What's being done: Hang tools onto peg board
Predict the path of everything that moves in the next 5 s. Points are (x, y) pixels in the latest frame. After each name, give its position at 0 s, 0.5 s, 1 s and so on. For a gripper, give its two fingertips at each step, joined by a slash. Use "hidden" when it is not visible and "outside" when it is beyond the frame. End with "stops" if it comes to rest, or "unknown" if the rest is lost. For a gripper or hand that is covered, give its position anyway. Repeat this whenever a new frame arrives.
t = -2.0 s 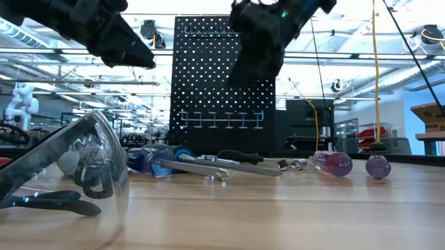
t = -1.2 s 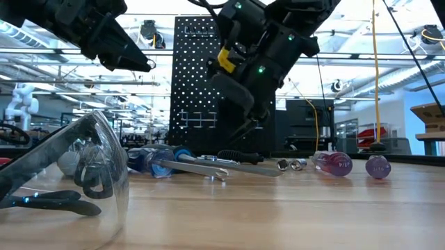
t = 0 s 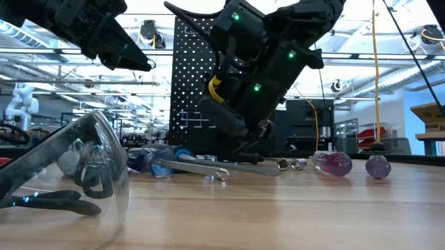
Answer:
long chrome socket: (220, 160) (220, 155) (224, 65) (257, 12) (259, 19) (261, 27) (262, 31) hidden hidden hidden hidden
robot's left gripper: (151, 67)/(147, 61) (151, 67)/(147, 61) (151, 67)/(147, 61) (159, 54)/(158, 48) (157, 56)/(158, 51) (150, 35)/(150, 28) (148, 31)/(148, 24) (148, 32)/(148, 25) (147, 38)/(147, 33) (146, 30)/(138, 19) (182, 54)/(178, 48)
robot's right gripper: (217, 175)/(219, 175) (217, 155)/(218, 155) (224, 66)/(225, 67) (258, 16)/(259, 17) (262, 29)/(264, 29) (261, 34)/(263, 34) (261, 34)/(264, 34) (258, 32)/(261, 32) (244, 10)/(246, 13) (254, 56)/(254, 58) (272, 98)/(271, 98)

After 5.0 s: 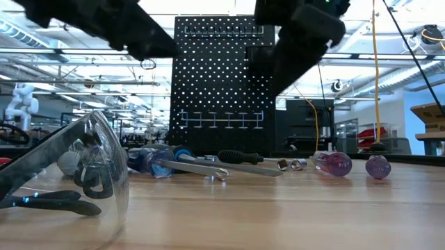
chrome socket: hidden hidden hidden hidden hidden hidden (203, 74) (201, 58) (199, 46) (200, 37) (201, 28)
blue-handled flathead screwdriver: (170, 164) (170, 164) (171, 164) (176, 165) (181, 165) stops
metal file with blue and black handle: (207, 161) (207, 161) (206, 161) (202, 161) (198, 161) stops
robot's left gripper: (182, 54)/(178, 48) (209, 107)/(206, 105) (217, 141)/(211, 141) (205, 166)/(198, 168) (203, 167)/(199, 168) (205, 161)/(203, 161) (207, 88)/(202, 85) (202, 46)/(197, 41) (200, 49)/(195, 44) (202, 44)/(197, 38) (206, 29)/(201, 22)
robot's right gripper: (272, 98)/(271, 98) (303, 138)/(300, 137) (303, 150)/(300, 148) (296, 148)/(293, 146) (292, 146)/(289, 145) (286, 143)/(284, 142) (250, 109)/(248, 109) (218, 49)/(217, 50) (218, 47)/(215, 44) (213, 36)/(205, 32) (202, 22)/(196, 17)

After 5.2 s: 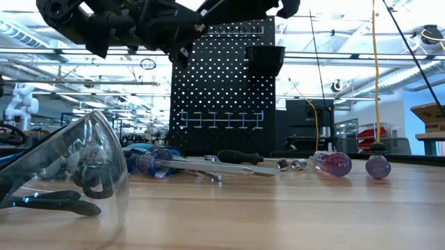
chrome socket: (200, 24) (200, 24) hidden hidden (261, 18) (262, 30) hidden hidden hidden hidden hidden
robot's left gripper: (205, 24)/(200, 18) (205, 24)/(200, 18) (203, 61)/(195, 49) (200, 77)/(193, 67) (200, 77)/(193, 66) (200, 77)/(193, 66) (199, 78)/(192, 67) (199, 78)/(191, 68) (201, 72)/(193, 63) (210, 125)/(200, 122) (216, 142)/(208, 141)
robot's right gripper: (202, 22)/(196, 17) (200, 20)/(198, 18) (212, 23)/(212, 21) outside (260, 15)/(262, 15) (260, 26)/(263, 26) (259, 25)/(264, 26) (260, 7)/(258, 18) (257, 52)/(253, 62) (245, 64)/(241, 71) (248, 82)/(244, 84)

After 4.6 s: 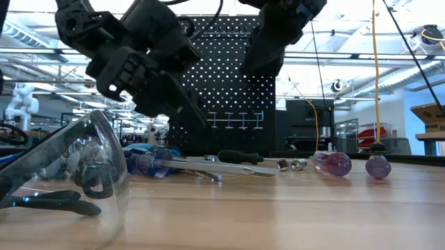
chrome socket: (211, 159) (211, 159) hidden hidden hidden hidden (207, 102) hidden (215, 29) (217, 23) hidden
robot's left gripper: (212, 133)/(201, 130) (215, 145)/(207, 144) (217, 142)/(208, 140) (218, 158)/(210, 159) (213, 182)/(208, 184) (211, 167)/(208, 168) (217, 75)/(214, 73) (216, 1)/outside (220, 23)/(220, 18) (223, 16)/(223, 10) (232, 24)/(232, 19)
robot's right gripper: (244, 67)/(241, 72) (249, 77)/(247, 81) (252, 53)/(250, 59) (252, 55)/(250, 60) (252, 56)/(250, 61) (252, 56)/(250, 61) (251, 65)/(249, 71) (222, 22)/(220, 34) (218, 27)/(219, 39) stops

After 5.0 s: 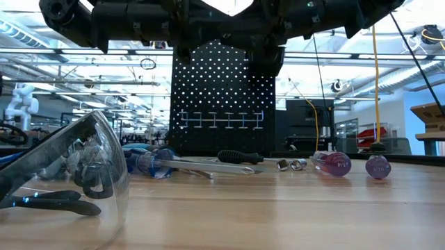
chrome socket: hidden hidden hidden hidden (244, 11) (263, 6) (268, 22) hidden hidden hidden hidden
robot's left gripper: (232, 24)/(232, 19) (232, 24)/(232, 18) (232, 28)/(232, 22) (227, 40)/(228, 28) (194, 49)/(188, 39) (193, 49)/(188, 38) (193, 49)/(188, 38) (193, 49)/(188, 38) (193, 49)/(187, 39) (192, 55)/(181, 42) (209, 99)/(195, 93)
robot's right gripper: (218, 30)/(220, 41) (218, 30)/(219, 38) (219, 34)/(219, 38) (220, 41)/(221, 44) (234, 27)/(235, 29) (265, 7)/(267, 8) (266, 28)/(268, 29) (267, 37)/(270, 37) (263, 38)/(270, 40) (257, 27)/(264, 30) (265, 27)/(265, 35)

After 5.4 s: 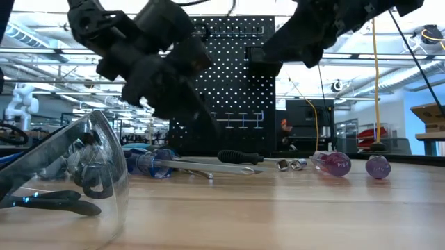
chrome socket: (213, 160) (213, 160) (213, 160) (213, 150) (214, 96) (214, 42) (214, 33) (213, 25) (213, 16) (208, 24) (204, 32)
robot's left gripper: (225, 140)/(215, 139) (216, 154)/(202, 154) (211, 169)/(201, 170) (207, 182)/(202, 183) (217, 119)/(213, 118) (222, 35)/(218, 33) outside (217, 8)/(213, 7) (220, 10)/(216, 10) (220, 10)/(215, 10) (222, 31)/(214, 33)
robot's right gripper: (262, 50)/(263, 59) (262, 49)/(262, 59) (260, 46)/(261, 56) (260, 46)/(261, 56) (260, 46)/(261, 56) (237, 32)/(235, 49) outside/(211, 13) outside/(207, 26) outside/(206, 22) (209, 6)/(208, 13) (208, 22)/(208, 22)

